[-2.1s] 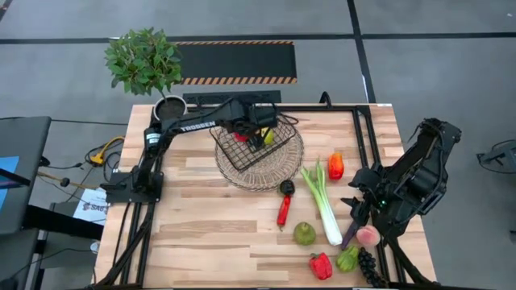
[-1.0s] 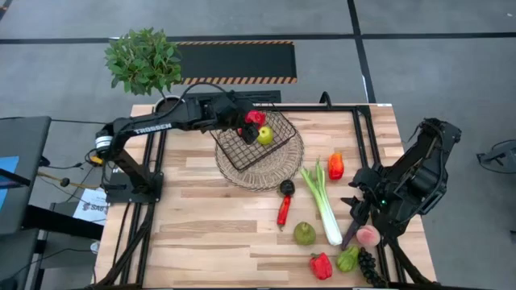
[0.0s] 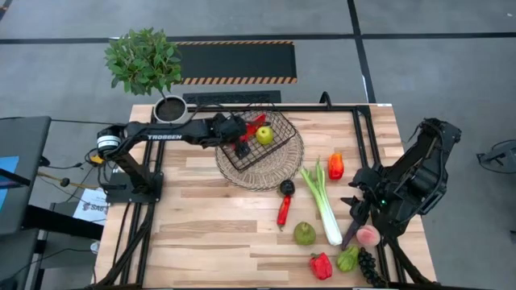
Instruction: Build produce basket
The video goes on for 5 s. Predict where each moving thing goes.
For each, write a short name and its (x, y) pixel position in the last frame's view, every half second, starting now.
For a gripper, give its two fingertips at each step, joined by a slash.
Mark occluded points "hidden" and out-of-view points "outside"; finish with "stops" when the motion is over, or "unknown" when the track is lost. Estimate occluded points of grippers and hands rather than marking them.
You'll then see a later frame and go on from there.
dark round fruit: (287, 188) (287, 188) (287, 188) (287, 188) (287, 188) (287, 188) (290, 177) (293, 164) (296, 153) hidden hidden
robot's left gripper: (235, 129)/(245, 142) (237, 126)/(248, 140) (266, 126)/(275, 141) (283, 162)/(286, 182) (291, 176)/(295, 194) (284, 181)/(289, 197) (285, 183)/(290, 195) (294, 182)/(300, 193) (285, 133)/(293, 145) (259, 118)/(267, 128) (270, 121)/(277, 132)
robot's right gripper: (341, 198)/(349, 184) (340, 198)/(349, 184) (328, 183)/(342, 175) (328, 196)/(342, 187) (336, 210)/(349, 200) (336, 210)/(350, 201) (336, 211)/(350, 201) (337, 211)/(350, 201) stops

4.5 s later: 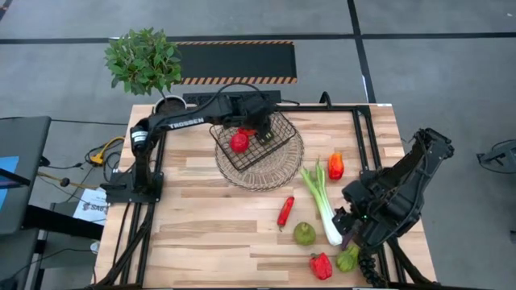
robot's left gripper: (259, 118)/(267, 128) (270, 121)/(277, 132) (270, 122)/(277, 132) (271, 121)/(281, 135) (286, 138)/(293, 154) (293, 178)/(299, 196) (282, 207)/(291, 226) (280, 215)/(290, 234) (283, 202)/(294, 218) (283, 204)/(294, 221) (281, 206)/(292, 222)
robot's right gripper: (335, 209)/(348, 198) (334, 208)/(347, 198) (334, 208)/(347, 198) (334, 208)/(347, 198) (334, 208)/(348, 198) (334, 215)/(347, 204) (326, 226)/(338, 214) (316, 210)/(324, 195) (334, 194)/(344, 184) (329, 211)/(340, 204) (324, 219)/(334, 211)

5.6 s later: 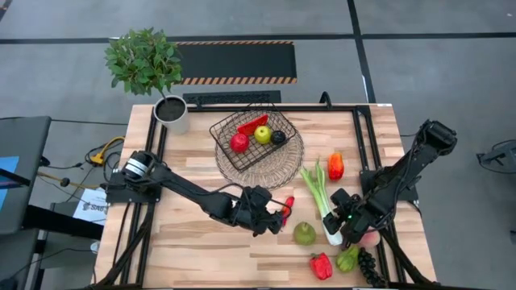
red chili pepper: (285, 212) (285, 212) (285, 212) (285, 209) (285, 211) (286, 209) (283, 188) (277, 173) hidden hidden (255, 134)
robot's left gripper: (272, 198)/(285, 211) (275, 200)/(289, 212) (278, 207)/(291, 219) (277, 209)/(284, 216) (277, 212)/(282, 215) (281, 210)/(285, 214) (275, 189)/(280, 194) (262, 161)/(267, 166) (244, 128)/(249, 133) (238, 115)/(242, 121) (242, 128)/(245, 133)

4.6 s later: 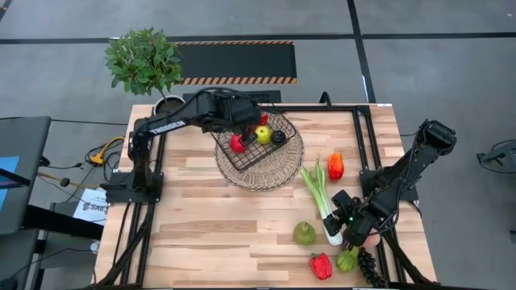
red chili pepper: hidden (255, 134) (259, 139) (261, 147) stops
green pear: (304, 234) (304, 234) (304, 234) (304, 234) (304, 234) (304, 234) (304, 234) (305, 234) (300, 248) (293, 265) (293, 264)
red bell pepper: (321, 266) (321, 266) (321, 266) (321, 266) (321, 266) (321, 266) (321, 266) (321, 266) (324, 272) (328, 279) (328, 279)
robot's left gripper: (238, 115)/(242, 121) (244, 133)/(247, 138) (254, 139)/(257, 144) (256, 141)/(260, 147) (258, 140)/(265, 150) (284, 173)/(287, 185) (292, 199)/(296, 217) (311, 225)/(315, 244) (310, 227)/(314, 244) (312, 234)/(314, 251) (301, 237)/(301, 257)
robot's right gripper: (322, 221)/(332, 214) (320, 218)/(331, 212) (320, 218)/(331, 211) (321, 217)/(331, 211) (320, 217)/(331, 211) (321, 218)/(331, 211) (321, 219)/(331, 213) (322, 224)/(332, 216) (325, 228)/(333, 220) (324, 228)/(333, 220) (330, 270)/(326, 255)

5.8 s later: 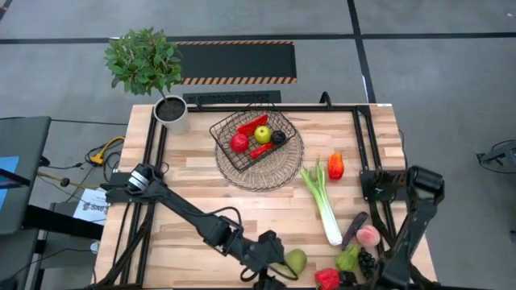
green pear: (294, 263) (293, 263) (293, 264) (287, 257) (278, 244) (259, 225) (244, 216) (246, 213) (255, 209) (258, 203) (264, 207)
red bell pepper: (327, 279) (321, 255) (314, 231) stops
robot's left gripper: (287, 267)/(286, 287) (282, 275)/outside (280, 259)/(282, 281) (275, 257)/(278, 276) (276, 254)/(279, 273) (265, 239)/(270, 256) (234, 221)/(248, 229) (235, 221)/(250, 227) (244, 215)/(258, 222) (252, 208)/(261, 212) (257, 214)/(262, 216)
robot's right gripper: outside (321, 286)/(322, 267) (310, 259)/(315, 243) (305, 285)/(311, 269) (282, 255)/(291, 242) (287, 254)/(296, 240) (291, 253)/(300, 240) (291, 250)/(300, 237) (292, 251)/(301, 237) (295, 249)/(304, 235) (297, 247)/(306, 233)

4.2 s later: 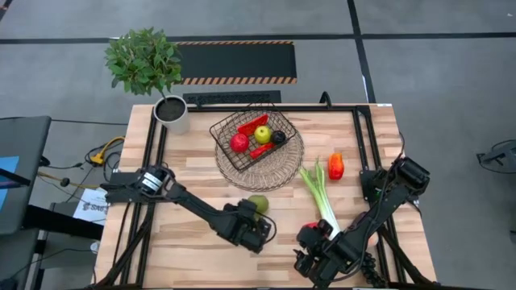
green pear: (256, 206) (259, 201) (267, 211) (278, 188) (260, 144) (256, 143) (252, 143) (248, 142) (251, 143) (255, 144) (257, 144)
robot's left gripper: (249, 211)/(262, 218) (254, 208)/(260, 210) (262, 218)/(267, 221) (271, 193)/(277, 198) (248, 150)/(254, 155) (240, 136)/(244, 142) (234, 147)/(238, 152) (227, 147)/(229, 153) (230, 145)/(232, 151) (234, 146)/(235, 152) (248, 145)/(251, 151)
robot's right gripper: (293, 250)/(302, 236) (296, 248)/(305, 234) (298, 246)/(307, 232) (314, 222)/(323, 207) (329, 200)/(337, 185) (330, 199)/(338, 184) (330, 197)/(339, 181) stops

